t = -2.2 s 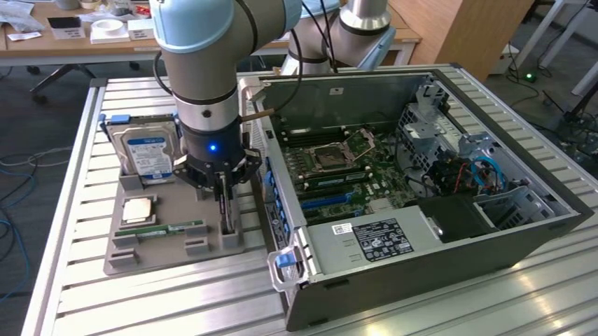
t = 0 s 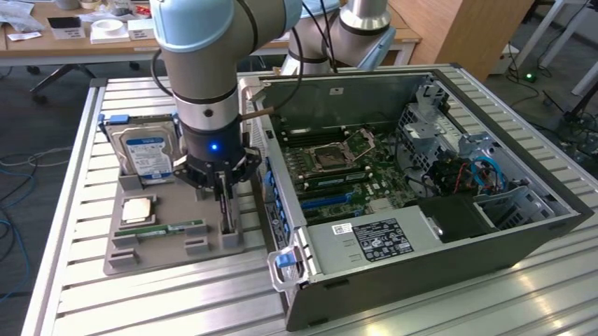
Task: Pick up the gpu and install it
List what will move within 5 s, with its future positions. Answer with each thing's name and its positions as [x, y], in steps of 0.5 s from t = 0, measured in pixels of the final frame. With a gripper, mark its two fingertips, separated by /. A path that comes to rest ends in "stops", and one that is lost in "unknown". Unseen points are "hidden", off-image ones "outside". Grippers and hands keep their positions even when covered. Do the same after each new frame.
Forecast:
graphics card: [224, 200] [224, 197] [223, 192] [222, 186] [222, 178] [221, 169] [220, 160] [219, 152] [219, 145] [218, 139] [217, 132]
gripper: [228, 193]/[218, 194] [228, 191]/[218, 192] [227, 186]/[217, 187] [227, 180]/[217, 181] [226, 173]/[216, 174] [225, 165]/[215, 166] [225, 157]/[214, 158] [224, 150]/[213, 151] [223, 143]/[212, 144] [223, 138]/[211, 139] [222, 133]/[210, 134]

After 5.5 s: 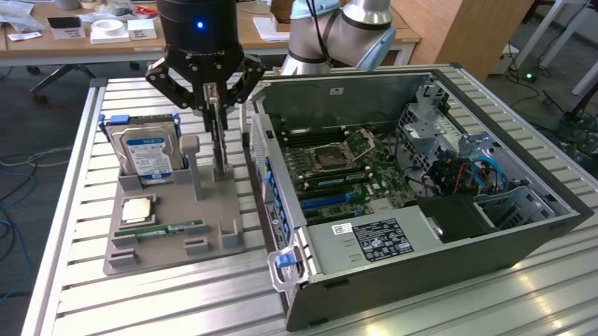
graphics card: [217, 126] [216, 119] [215, 109] [214, 99] [214, 97] [214, 96] [214, 95] [215, 95] [217, 94] [226, 94] [235, 93]
gripper: [222, 127]/[210, 128] [221, 121]/[209, 123] [220, 108]/[207, 109] [220, 103]/[206, 104] [220, 100]/[206, 101] [220, 100]/[206, 101] [219, 99]/[206, 100] [219, 99]/[206, 100] [221, 99]/[208, 100] [227, 99]/[214, 100] [237, 98]/[224, 99]

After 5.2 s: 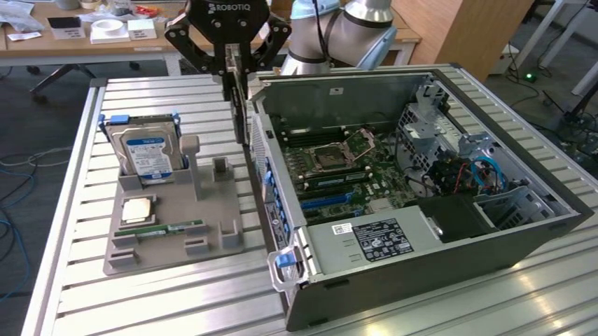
graphics card: [238, 93] [252, 93] [266, 91] [280, 90] [292, 90] [303, 89] [315, 88] [326, 88] [335, 87] [343, 87] [351, 86]
gripper: [241, 97]/[228, 98] [253, 96]/[240, 97] [265, 95]/[253, 96] [277, 94]/[265, 95] [289, 93]/[277, 94] [301, 92]/[289, 93] [313, 91]/[301, 92] [323, 91]/[312, 91] [332, 90]/[321, 91] [341, 89]/[330, 90] [349, 89]/[338, 89]

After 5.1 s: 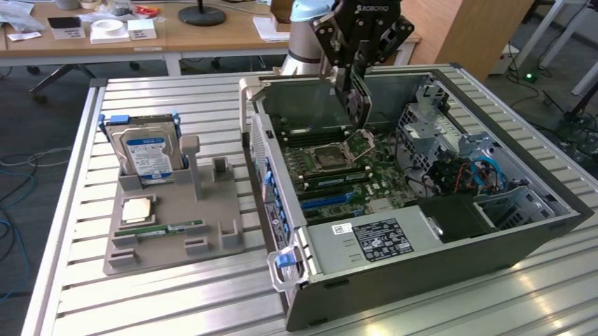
graphics card: [353, 86] [361, 85] [369, 84] [376, 84] [383, 83] [392, 82] [399, 82] [409, 81] [418, 80] [425, 79] [430, 78]
gripper: [350, 88]/[340, 89] [358, 88]/[348, 88] [367, 87]/[356, 88] [375, 87]/[365, 87] [383, 86]/[373, 87] [391, 85]/[382, 86] [400, 85]/[390, 85] [409, 84]/[399, 85] [417, 83]/[408, 84] [426, 83]/[417, 83] [433, 82]/[424, 83]

